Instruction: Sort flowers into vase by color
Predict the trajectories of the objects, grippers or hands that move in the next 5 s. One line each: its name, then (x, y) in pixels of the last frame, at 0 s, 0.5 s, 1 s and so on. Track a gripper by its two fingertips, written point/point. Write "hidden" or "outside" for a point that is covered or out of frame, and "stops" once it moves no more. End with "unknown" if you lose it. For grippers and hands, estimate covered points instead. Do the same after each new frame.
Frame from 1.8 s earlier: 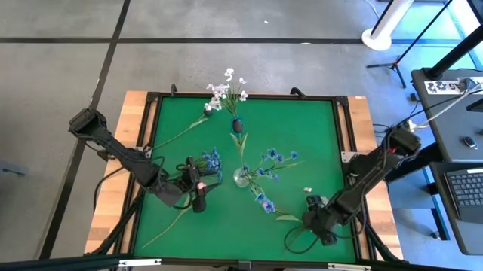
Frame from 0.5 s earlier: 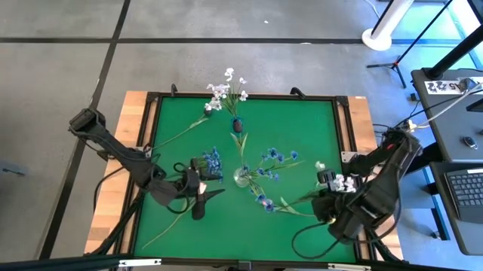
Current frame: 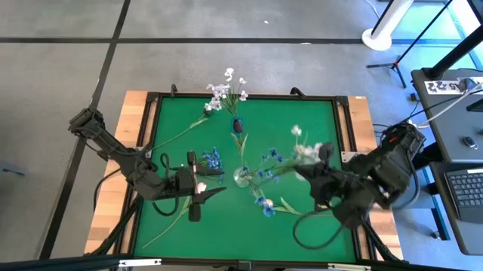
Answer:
white flower bunch: (294, 162) (291, 108) (280, 102) (269, 96) (272, 96) (272, 96) (272, 94) (273, 92) (269, 97) (257, 113) (254, 115)
robot's left gripper: (224, 173)/(226, 187) (222, 157)/(226, 170) (223, 122)/(228, 132) (232, 113)/(234, 120) (243, 129)/(243, 135) (243, 129)/(243, 133) (238, 123)/(238, 126) (236, 118)/(236, 118) (236, 110)/(236, 110) (238, 120)/(238, 120) (239, 119)/(239, 119)
robot's right gripper: (295, 168)/(295, 168) (284, 116)/(284, 116) (276, 104)/(276, 104) (261, 107)/(261, 107) (261, 107)/(261, 107) (261, 107)/(261, 107) (261, 109)/(261, 109) (260, 108)/(259, 107) (264, 105)/(265, 96) (265, 106)/(265, 96) (266, 105)/(266, 100)

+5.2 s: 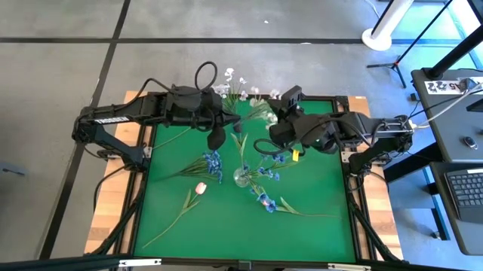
white flower bunch: (255, 112) (255, 120) (255, 120) (254, 119) (254, 118) (255, 117) (252, 110) (243, 89) (251, 79) (263, 71) (281, 77)
robot's left gripper: (239, 118)/(239, 118) (217, 97)/(217, 97) (217, 118)/(217, 127) (237, 117)/(239, 131) (242, 117)/(244, 127) (241, 117)/(242, 118) (238, 112)/(238, 112) (225, 93)/(225, 94) (222, 75)/(222, 76) (223, 81)/(224, 82) (247, 95)/(248, 95)
robot's right gripper: (269, 101)/(269, 101) (271, 103)/(271, 103) (271, 103)/(271, 103) (270, 103)/(270, 103) (270, 103)/(270, 103) (270, 103)/(270, 103) (277, 99)/(277, 94) (281, 109)/(285, 96) (253, 147)/(252, 133) (246, 119)/(243, 107) (270, 102)/(264, 90)

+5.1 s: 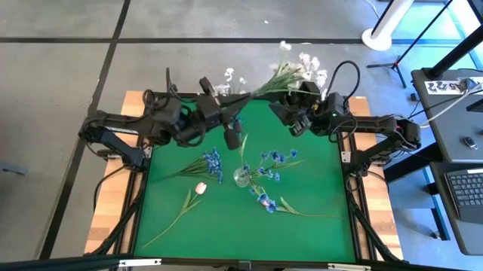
white flower bunch: (285, 79) (281, 86) (279, 85) (273, 76) (262, 51) (286, 69) (299, 82) (300, 84) (300, 81) (293, 86) (281, 89)
robot's left gripper: (250, 97)/(251, 98) (253, 117)/(254, 117) (249, 109)/(250, 109) (239, 85)/(239, 85) (237, 70)/(237, 71) (250, 85)/(250, 86) (263, 98)/(263, 98) (258, 99)/(260, 102) (215, 104)/(222, 112) (206, 136)/(209, 144) (207, 148)/(208, 149)
robot's right gripper: (270, 102)/(264, 90) (270, 91)/(266, 82) (269, 92)/(268, 91) (274, 97)/(270, 88) (272, 108)/(268, 98) (266, 98)/(261, 87) (273, 96)/(267, 84) (269, 94)/(268, 93) (270, 94)/(270, 93) (277, 101)/(277, 100) (256, 107)/(256, 106)

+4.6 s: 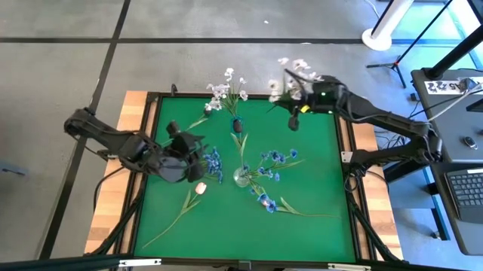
white flower bunch: (291, 87) (278, 90) (265, 92) (257, 94) (252, 96) stops
robot's left gripper: (205, 138)/(208, 145) (208, 149)/(208, 149) stops
robot's right gripper: (275, 102)/(275, 102) (253, 106)/(253, 105) (247, 108)/(247, 108) (246, 108)/(246, 108) (243, 111)/(243, 111) (246, 112)/(247, 104) (255, 116)/(257, 102) (266, 115)/(268, 101) (263, 121)/(264, 108) (269, 118)/(270, 105) (274, 116)/(276, 102)

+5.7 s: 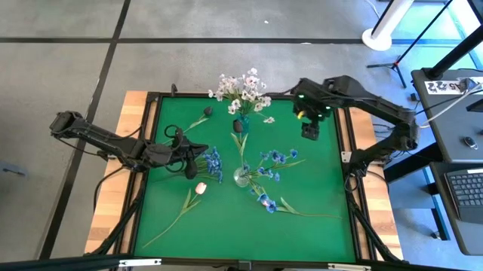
pink tulip: (293, 211) (293, 211) (293, 211) (293, 211) (293, 211) (293, 211) (293, 211) (293, 211) (302, 208) (317, 204) (313, 160)
blue cornflower bunch: (264, 175) (262, 180) (259, 184) stops
robot's right gripper: (304, 130)/(307, 117) (304, 163)/(305, 149) (294, 202)/(293, 190) (300, 204)/(299, 195) (304, 199)/(303, 189) (306, 217)/(305, 207) (301, 222)/(301, 214) (304, 218)/(305, 211) (308, 208)/(308, 208) (308, 203)/(308, 203) (305, 179)/(305, 179)

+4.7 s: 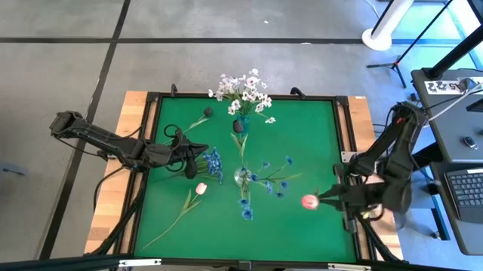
pink tulip: (323, 202) (307, 133) (293, 78) (290, 81) (287, 84) (275, 88) (262, 92) (258, 93) (254, 96) (245, 102) (240, 107)
robot's left gripper: (208, 147)/(208, 147) (208, 147)/(209, 147) (210, 144)/(210, 144) (216, 136)/(216, 136) (221, 131)/(222, 131) (228, 127)/(228, 128) stops
robot's right gripper: (311, 200)/(311, 200) (294, 144)/(294, 144) (283, 81)/(283, 81) (269, 85)/(269, 85) (279, 89)/(279, 89) (270, 103)/(270, 103) (255, 104)/(255, 104) (252, 106)/(252, 106) (247, 108)/(247, 108) (245, 112)/(245, 112) (243, 118)/(243, 118)

